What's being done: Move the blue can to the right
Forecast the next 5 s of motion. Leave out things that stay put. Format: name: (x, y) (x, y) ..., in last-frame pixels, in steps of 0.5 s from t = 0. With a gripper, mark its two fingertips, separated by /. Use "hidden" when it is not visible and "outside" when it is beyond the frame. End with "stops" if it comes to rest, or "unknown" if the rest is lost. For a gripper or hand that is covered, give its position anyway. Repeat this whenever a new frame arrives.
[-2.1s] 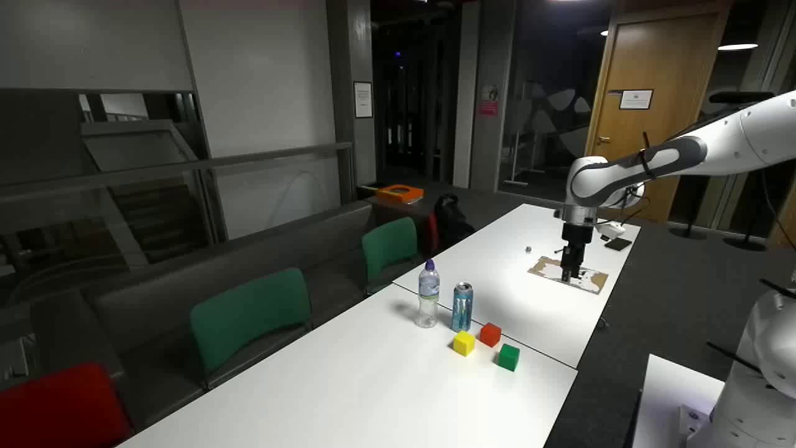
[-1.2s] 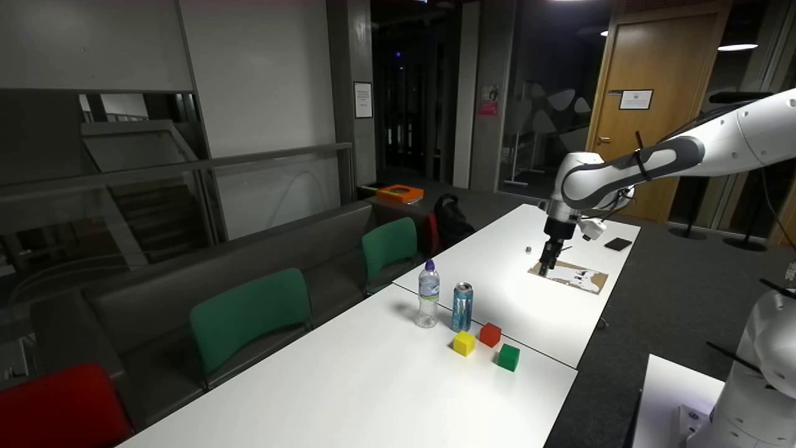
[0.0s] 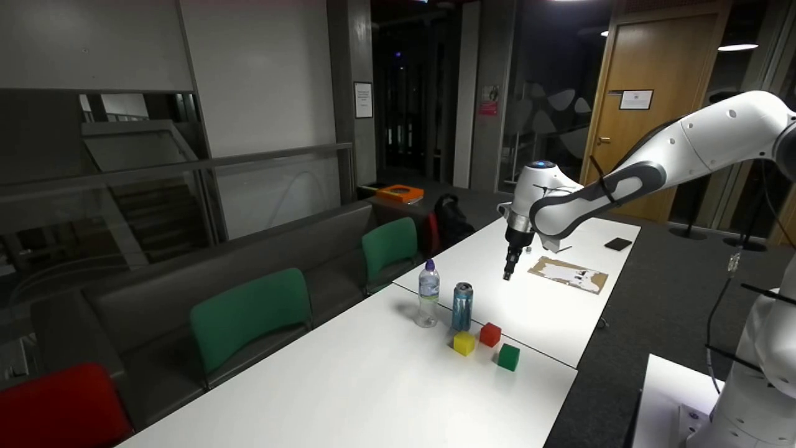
gripper: (510, 263)/(505, 279) (497, 254)/(492, 270) (487, 255)/(482, 270) (476, 258)/(471, 272) (471, 260)/(466, 273) (467, 266)/(462, 278) (467, 270)/(462, 282) (468, 277)/(463, 287) (467, 282)/(462, 292) stops

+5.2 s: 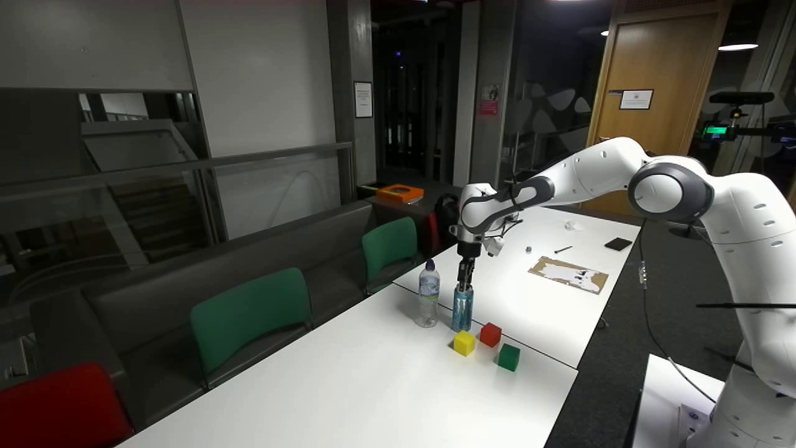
blue can: (463, 307) (463, 307) (463, 307) (463, 307) (462, 303) (461, 294) (460, 286) (471, 280) (483, 275) (500, 277) (512, 284)
gripper: (468, 283)/(462, 293) (469, 283)/(463, 293) (467, 285)/(461, 295) (466, 287)/(460, 296) (466, 291)/(461, 299) (465, 289)/(460, 296) (464, 272)/(459, 278) (474, 258)/(469, 263) (489, 259)/(483, 263) (508, 262)/(501, 265) (520, 270)/(513, 273)

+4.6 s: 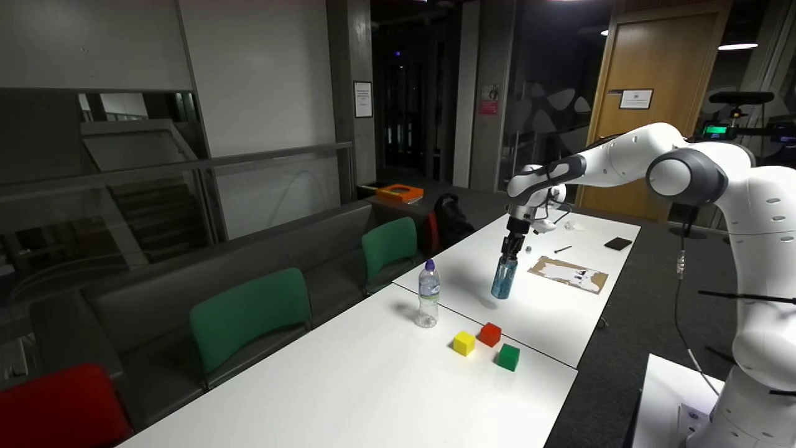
blue can: (504, 277) (514, 286) (515, 287) (515, 287) (515, 289) (515, 291) stops
gripper: (512, 263)/(504, 266) (521, 271)/(514, 274) (523, 274)/(516, 276) (522, 273)/(515, 276) (522, 274)/(514, 277) (522, 276)/(515, 279) (523, 280)/(515, 283) (523, 280)/(516, 283) (526, 278)/(515, 281) (526, 276)/(515, 280) (526, 269)/(515, 272)

